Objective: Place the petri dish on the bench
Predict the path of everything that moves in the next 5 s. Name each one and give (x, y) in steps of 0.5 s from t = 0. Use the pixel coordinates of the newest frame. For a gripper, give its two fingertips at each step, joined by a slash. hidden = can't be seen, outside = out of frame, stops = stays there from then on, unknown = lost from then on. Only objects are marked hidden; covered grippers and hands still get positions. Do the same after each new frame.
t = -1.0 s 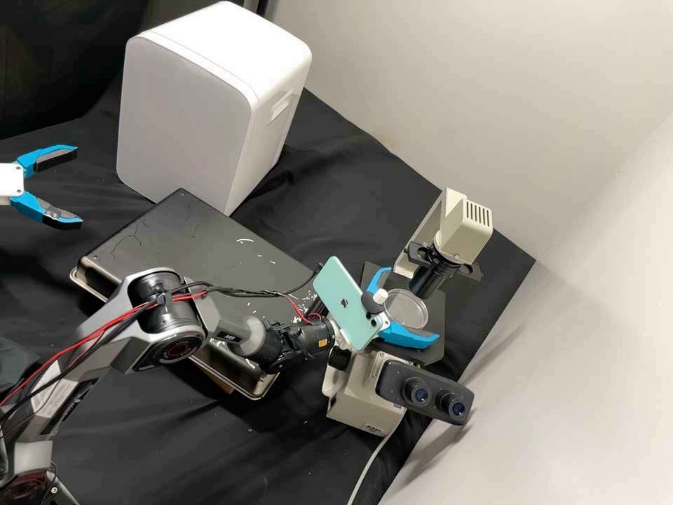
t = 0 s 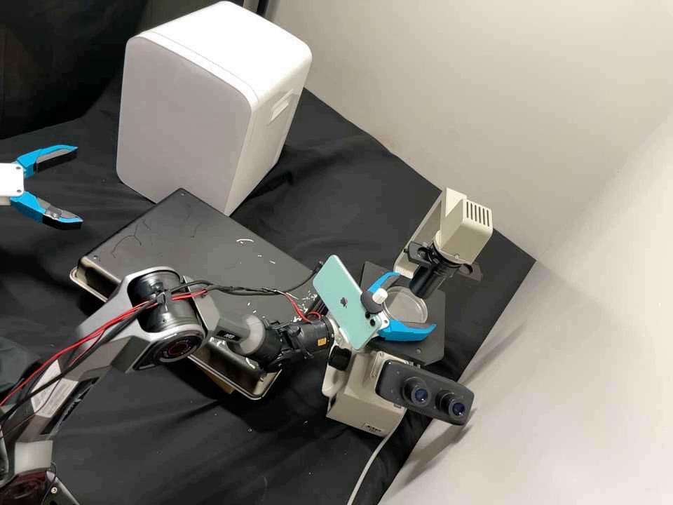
clear petri dish: (405, 308) (405, 308) (400, 303) (395, 300) (393, 301) (393, 301) (393, 301) (393, 301) (394, 301) (395, 299) (394, 294)
right gripper: (400, 275)/(435, 326) (401, 276)/(435, 325) (394, 270)/(430, 321) (391, 268)/(426, 318) (385, 265)/(427, 322) (380, 262)/(427, 327) (372, 264)/(419, 331) (371, 265)/(418, 332) (370, 264)/(418, 331) (369, 254)/(419, 319) (367, 251)/(418, 313)

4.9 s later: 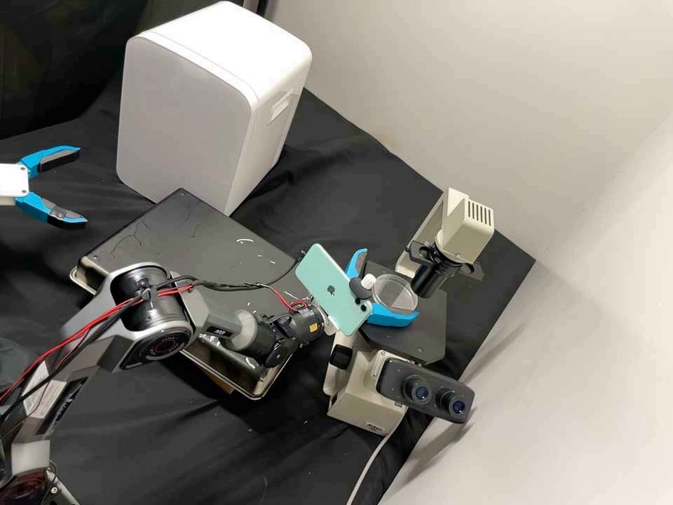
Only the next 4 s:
right gripper: (367, 250)/(419, 314) (370, 252)/(417, 310) (374, 253)/(415, 307) (378, 255)/(413, 302) (380, 257)/(411, 300) (381, 258)/(411, 300) (383, 260)/(413, 303) (386, 264)/(416, 307) (389, 268)/(419, 311)

